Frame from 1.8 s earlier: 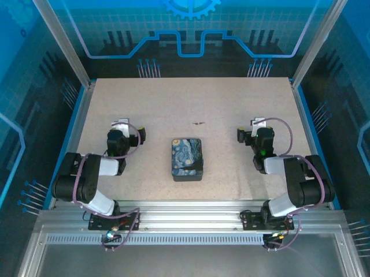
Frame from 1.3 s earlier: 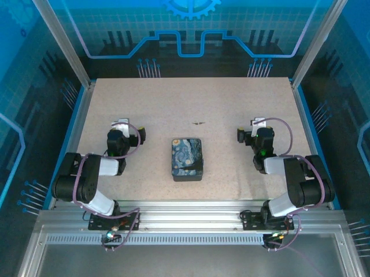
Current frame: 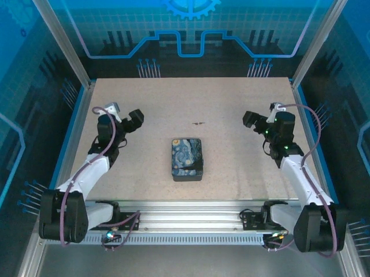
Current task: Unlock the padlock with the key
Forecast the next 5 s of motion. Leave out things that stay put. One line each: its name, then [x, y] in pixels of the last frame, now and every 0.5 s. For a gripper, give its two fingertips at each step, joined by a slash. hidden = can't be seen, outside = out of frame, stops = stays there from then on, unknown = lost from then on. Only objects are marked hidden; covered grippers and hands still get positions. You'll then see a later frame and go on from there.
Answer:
Starry Night tin box: [187, 159] [189, 159] [191, 158] [197, 158] [199, 157] [198, 156] [193, 151] [182, 142] [181, 134] [185, 129] [185, 130]
small blue padlock: [203, 161] [205, 162] [206, 164] [210, 168] [210, 168] [209, 168] [201, 165] [185, 157] [182, 149] [185, 144] [185, 144]
robot's left gripper: [123, 119]/[139, 112] [160, 144]/[172, 140] [179, 141]/[190, 137] [190, 137]/[202, 134] [174, 161]/[187, 158] [182, 166]/[194, 161] [170, 155]/[182, 149] [159, 142]/[171, 136] [161, 128]/[173, 123] [168, 124]/[179, 118] [166, 126]/[177, 120]
robot's right gripper: [248, 114]/[265, 120] [222, 140]/[235, 144] [213, 150]/[225, 154] [212, 147]/[225, 151] [210, 139]/[223, 142] [210, 142]/[219, 144] [201, 145]/[209, 146] [190, 140]/[197, 140] [190, 131]/[198, 132] [196, 127]/[204, 129] [195, 128]/[203, 130]

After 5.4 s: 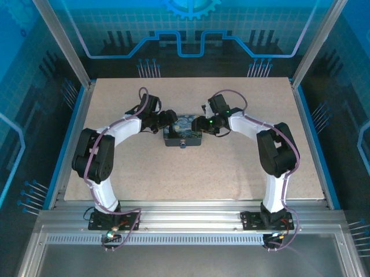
robot's left gripper: [164, 126]/[175, 120] [161, 125]/[173, 119] [157, 127]/[169, 121] [161, 138]/[173, 132] [161, 139]/[173, 134] [159, 141]/[171, 136] [158, 144]/[170, 138] [159, 144]/[171, 138] [159, 144]/[171, 138] [161, 141]/[173, 135] [168, 132]/[177, 125]
robot's right gripper: [193, 129]/[201, 131] [193, 128]/[204, 130] [207, 123]/[217, 125] [206, 123]/[216, 124] [199, 123]/[210, 123] [200, 123]/[208, 122] [200, 123]/[208, 122] [202, 122]/[206, 122] [204, 122]/[204, 121] [211, 120]/[211, 120] [207, 120]/[207, 120]

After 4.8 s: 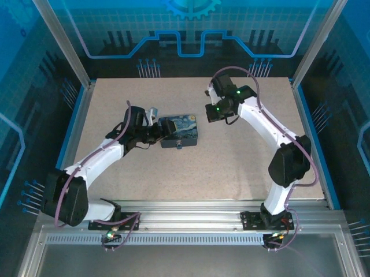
small metal keys on a ring: hidden [201, 123] [196, 122] [191, 120] [188, 120] [188, 121] [188, 123] [188, 125] [188, 126] [187, 119] [188, 117]
robot's left gripper: [166, 135]/[176, 128] [173, 131]/[181, 122] [186, 128]/[190, 117] [192, 125]/[192, 113] [192, 123]/[191, 113] [189, 123]/[189, 115] [189, 122]/[188, 117] [188, 122]/[188, 118] [188, 122]/[188, 122] [185, 117]/[185, 117] [184, 113]/[184, 113]
robot's right gripper: [210, 117]/[211, 117] [204, 125]/[204, 125] [198, 124]/[198, 124] [191, 121]/[192, 121] [188, 127]/[188, 127] [188, 129]/[188, 129] [189, 131]/[189, 131] [190, 133]/[190, 133] [190, 133]/[190, 133] [194, 138]/[200, 138] [194, 125]/[199, 125]

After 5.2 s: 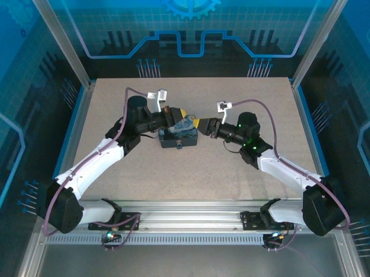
robot's left gripper: [185, 113]/[185, 113] [188, 112]/[188, 112] [189, 111]/[189, 111] [189, 110]/[189, 110] [188, 110]/[189, 109] [181, 108]/[184, 106] [179, 115]/[183, 111] [176, 111]/[182, 106] [186, 108]/[192, 103] [189, 107]/[194, 103] [191, 106]/[193, 103]
robot's right gripper: [195, 121]/[198, 121] [192, 116]/[195, 115] [189, 118]/[191, 117] [188, 116]/[188, 116] [188, 116]/[188, 116] [190, 116]/[190, 116] [196, 116]/[197, 116] [204, 112]/[204, 112] [201, 110]/[202, 109] [198, 111]/[198, 111] [196, 112]/[197, 112]

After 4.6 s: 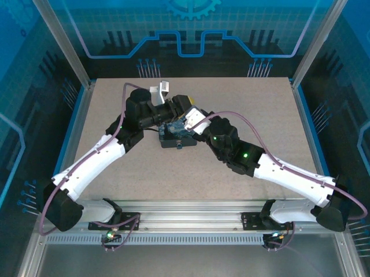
small metal keys on a ring: hidden hidden hidden [194, 111] [194, 118] stops
robot's left gripper: [189, 106]/[194, 102] [191, 105]/[193, 104] [192, 105]/[192, 105] [191, 105]/[191, 105] [191, 111]/[191, 111] [191, 118]/[191, 118] [191, 113]/[191, 113] stops
robot's right gripper: [197, 112]/[197, 112] [196, 112]/[197, 112] [196, 112]/[198, 111] [208, 111]/[216, 106] [209, 120]/[218, 118] [201, 124]/[206, 125] [200, 117]/[202, 119] [198, 117]/[199, 118] stops

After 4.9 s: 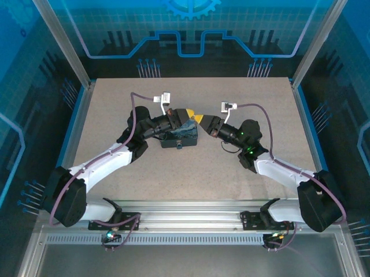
Starry Night tin box: [178, 131] [178, 131] [178, 131] [178, 131] [178, 131] [178, 131] [187, 133] stops
small blue padlock: [179, 146] [179, 146] [179, 146] [179, 146] [179, 146] [179, 146] [187, 148] [187, 148] [187, 148] hidden [187, 148]
small metal keys on a ring: [194, 118] [197, 118] [200, 119] [204, 125] [207, 135] [205, 142] [206, 141] [207, 136] [206, 124] [202, 113] hidden
robot's left gripper: [193, 112]/[193, 112] [193, 112]/[193, 112] [192, 114]/[194, 113] [172, 122]/[182, 117] [152, 135]/[166, 125] [157, 125]/[170, 116] [168, 127]/[179, 118] [165, 131]/[177, 122] [167, 143]/[179, 137] [176, 151]/[190, 149] [181, 150]/[196, 151]
robot's right gripper: [196, 117]/[197, 118] [197, 117]/[197, 117] [198, 118]/[198, 118] [209, 123]/[209, 123] [208, 137]/[208, 137] [206, 141]/[207, 141] [209, 141]/[209, 141] [210, 135]/[210, 135] [208, 122]/[208, 122] [205, 113]/[205, 113] [207, 109]/[208, 109]

